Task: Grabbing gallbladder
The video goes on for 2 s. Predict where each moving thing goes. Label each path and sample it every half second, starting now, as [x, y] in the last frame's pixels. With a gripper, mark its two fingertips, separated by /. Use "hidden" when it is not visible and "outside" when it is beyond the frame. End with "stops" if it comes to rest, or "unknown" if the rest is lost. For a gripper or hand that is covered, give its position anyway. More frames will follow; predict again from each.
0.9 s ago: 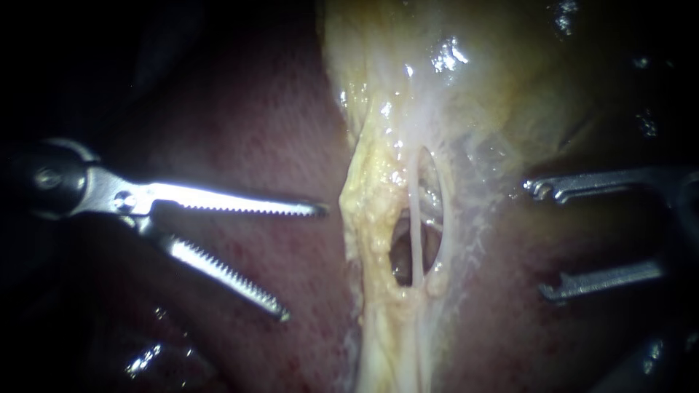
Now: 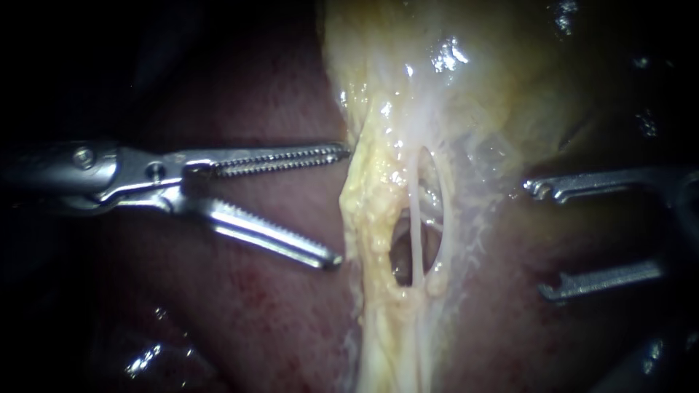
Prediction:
left gripper: [349, 152]/[340, 262] [343, 118]/[353, 235] [356, 121]/[383, 225] [371, 133]/[386, 202] [385, 145]/[388, 179]

